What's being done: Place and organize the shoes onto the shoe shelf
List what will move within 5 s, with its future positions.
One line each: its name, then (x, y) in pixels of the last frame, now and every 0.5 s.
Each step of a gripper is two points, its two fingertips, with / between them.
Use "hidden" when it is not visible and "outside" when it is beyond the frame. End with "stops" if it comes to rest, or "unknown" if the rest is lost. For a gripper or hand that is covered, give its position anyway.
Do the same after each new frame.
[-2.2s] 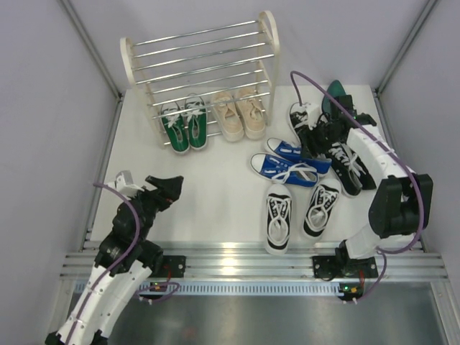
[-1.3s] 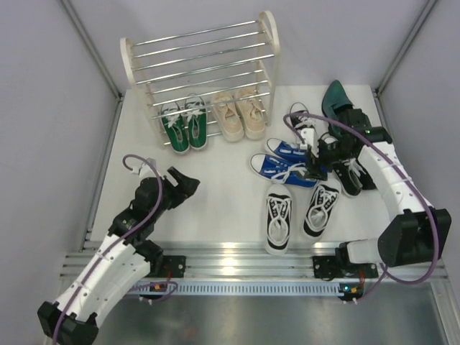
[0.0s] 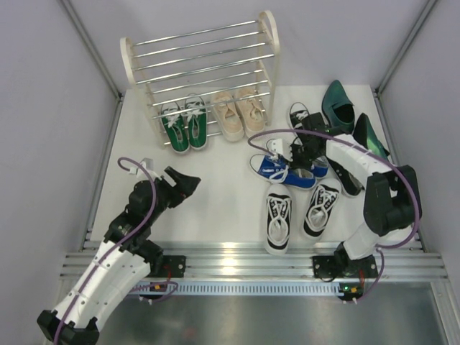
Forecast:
blue sneaker: (282, 172) (267, 155) (251, 152) (245, 156) (246, 157) (240, 154) (227, 147) (203, 138) (185, 115) (179, 107) (173, 99)
robot's left gripper: (185, 189)/(198, 179) (202, 186)/(213, 174) (226, 173)/(237, 159) (238, 172)/(249, 162) (243, 176)/(254, 170) (240, 174)/(240, 174) (211, 168)/(211, 168) (189, 156)/(189, 156) (176, 134)/(176, 134) (166, 118)/(167, 118) (165, 112)/(165, 112)
robot's right gripper: (290, 168)/(290, 167) (276, 149)/(276, 148) (256, 149)/(257, 149) (250, 153)/(250, 153) (250, 154)/(250, 154) (248, 155)/(248, 155) (246, 164)/(251, 144) (262, 155)/(269, 135) (270, 153)/(278, 136) (273, 152)/(283, 136) (277, 152)/(286, 136)

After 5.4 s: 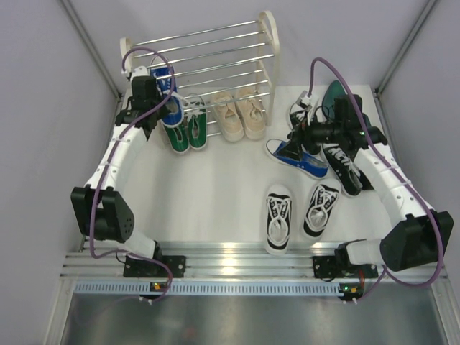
blue sneaker: (297, 158) (297, 158) (297, 158) (297, 158) (297, 158) (297, 158) (297, 158) (295, 158) (294, 149) (298, 129) (297, 133)
robot's left gripper: (160, 109)/(160, 109) (158, 105)/(158, 105) (156, 103)/(161, 100) (149, 101)/(166, 92) (145, 124)/(168, 116) (170, 180)/(186, 173) (174, 186)/(187, 177) (179, 188)/(191, 178) (192, 189)/(202, 176) (249, 174)/(264, 168) (275, 155)/(293, 150)
robot's right gripper: (278, 152)/(288, 137) (279, 153)/(289, 138) (279, 153)/(290, 138) (281, 154)/(292, 138) (301, 159)/(314, 143) (312, 162)/(319, 149) (312, 164)/(319, 152) (308, 165)/(313, 157) (302, 154)/(302, 154) (308, 140)/(309, 140) (307, 143)/(307, 143)

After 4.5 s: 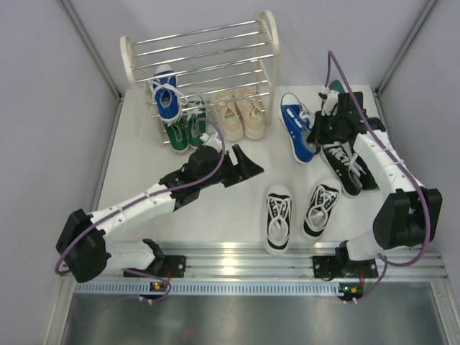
blue sneaker: (298, 129) (297, 133) (296, 140) (292, 144) (289, 144) (275, 145) (256, 168) (230, 164) (228, 154) (225, 117) (218, 97)
robot's left gripper: (246, 176)/(262, 170) (274, 155)/(292, 150) (289, 153)/(310, 151) (286, 165)/(304, 164) (287, 166)/(288, 166) (276, 166)/(277, 166) (247, 176)/(248, 176) (213, 155)/(214, 155) (217, 150)/(218, 150) (212, 114)/(213, 113) (206, 92)/(206, 91)
robot's right gripper: (308, 140)/(308, 140) (307, 142)/(307, 142) (308, 148)/(309, 148) (306, 150)/(306, 150) (302, 152)/(303, 152) (292, 152)/(293, 152) (278, 145)/(285, 142) (284, 155)/(289, 148) (289, 162)/(294, 155) (290, 163)/(295, 156) (291, 166)/(296, 159)

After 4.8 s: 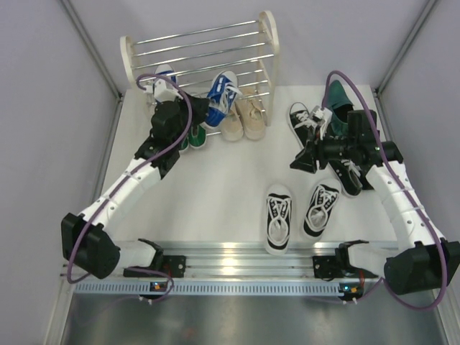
blue sneaker: (221, 100) (214, 93) (209, 92) (207, 96) (207, 96) (207, 96) (207, 96) (208, 96) (201, 93) (191, 90) (191, 89)
robot's left gripper: (207, 100)/(208, 99) (202, 88)/(203, 87) (193, 88)/(193, 88) (185, 89)/(185, 89) (183, 99)/(194, 89) (185, 119)/(209, 115) (189, 110)/(213, 114) (199, 107)/(206, 107) (196, 104)/(197, 104) (185, 99)/(185, 98) (186, 96)/(186, 96)
robot's right gripper: (291, 164)/(296, 157) (292, 167)/(297, 160) (293, 167)/(298, 160) (293, 167)/(298, 161) (293, 167)/(298, 161) (293, 167)/(298, 161) (294, 167)/(299, 160) (296, 167)/(301, 160) (298, 166)/(303, 159) (300, 166)/(305, 159) (302, 166)/(307, 160)

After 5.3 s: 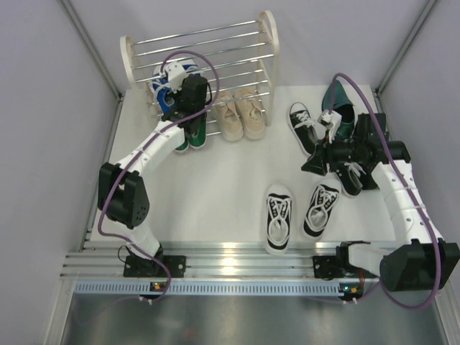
black-and-white sneaker: (278, 218) (278, 218) (278, 218) (278, 218) (278, 218) (278, 218) (278, 218) (278, 218) (278, 218) (275, 219) (271, 197)
robot's left gripper: (186, 96)/(187, 96) (186, 95)/(186, 95) (182, 97)/(182, 96) (175, 101)/(187, 90) (173, 104)/(189, 90) (159, 110)/(181, 95) (173, 137)/(194, 127) (247, 204)/(270, 204) (264, 222)/(281, 225) (265, 218)/(267, 219) (255, 200)/(257, 200)
robot's right gripper: (302, 167)/(308, 160) (303, 167)/(308, 161) (303, 167)/(308, 161) (303, 168)/(308, 162) (303, 169)/(308, 163) (305, 168)/(310, 160) (312, 168)/(318, 159) (312, 176)/(318, 169) (312, 178)/(319, 170) (309, 185)/(314, 173) (303, 196)/(303, 175)

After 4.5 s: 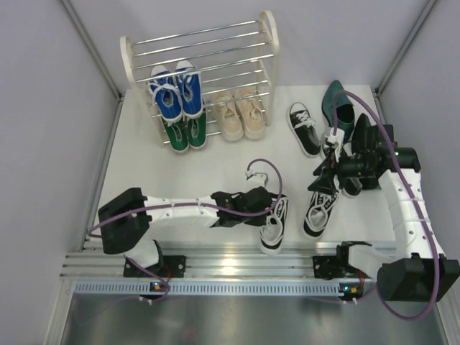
black-and-white sneaker: (275, 219) (270, 196) (273, 178) (278, 174) (275, 180) (273, 185) (268, 193) (267, 195) (261, 191) stops
robot's left gripper: (264, 218)/(265, 218) (255, 198)/(256, 199) (267, 181)/(269, 181) (272, 180)/(273, 179) (251, 189)/(266, 181) (234, 195)/(245, 187) (243, 191)/(253, 186) (249, 182)/(253, 180) (234, 176)/(237, 173) (237, 178)/(241, 175) (238, 179)/(242, 176)
robot's right gripper: (309, 187)/(314, 174) (302, 197)/(302, 176) (280, 190)/(288, 175) (285, 170)/(293, 164) (285, 169)/(285, 169) (280, 173)/(280, 173) (274, 181)/(275, 181) (278, 188)/(279, 180) (295, 215)/(283, 185) (294, 217)/(286, 199) (290, 211)/(289, 209)

